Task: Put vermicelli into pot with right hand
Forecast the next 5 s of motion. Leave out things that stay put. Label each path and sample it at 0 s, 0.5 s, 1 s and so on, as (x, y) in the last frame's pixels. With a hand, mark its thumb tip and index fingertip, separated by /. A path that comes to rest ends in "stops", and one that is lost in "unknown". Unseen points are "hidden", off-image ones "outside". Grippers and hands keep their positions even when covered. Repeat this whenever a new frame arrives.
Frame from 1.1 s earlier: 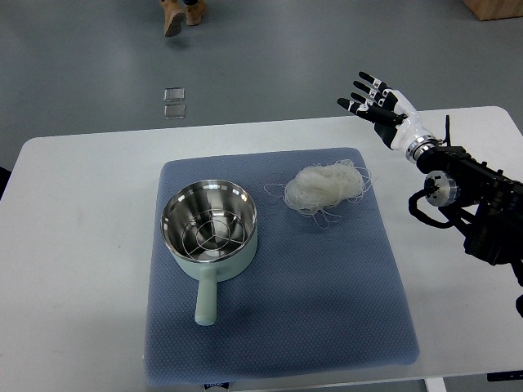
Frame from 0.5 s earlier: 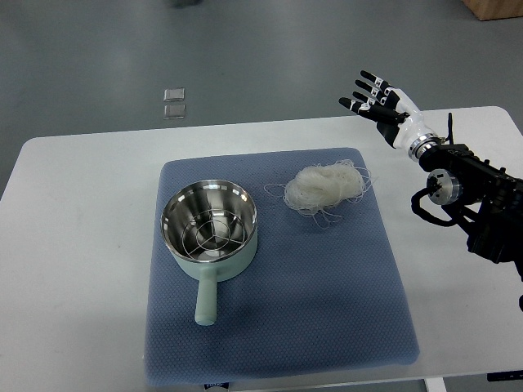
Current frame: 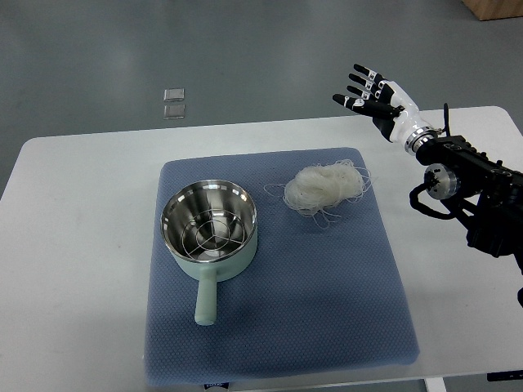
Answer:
white vermicelli bundle: (324, 187) (324, 187) (324, 187) (324, 187) (324, 187) (324, 187) (325, 186) (328, 183) (329, 179) (309, 143) (252, 147)
right robot hand: (333, 97)/(355, 66) (332, 135)/(331, 103) (330, 173)/(308, 139) (329, 211)/(284, 176) (334, 208)/(290, 175) (337, 204)/(295, 174) (333, 197)/(302, 174) (332, 189)/(308, 168) (330, 184)/(309, 163) (310, 149)/(287, 124) (254, 152)/(224, 126)

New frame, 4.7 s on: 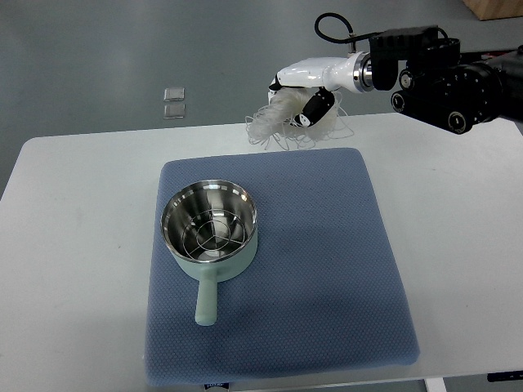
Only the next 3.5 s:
white vermicelli bundle: (294, 117) (223, 167) (197, 205) (201, 218) stops
right robot hand: (294, 123)/(270, 96) (227, 170)/(193, 147) (211, 208)/(159, 181) (209, 193)/(151, 151) (244, 110)/(231, 60) (301, 80)/(322, 43) (331, 97)/(358, 72) (333, 99)/(360, 74)

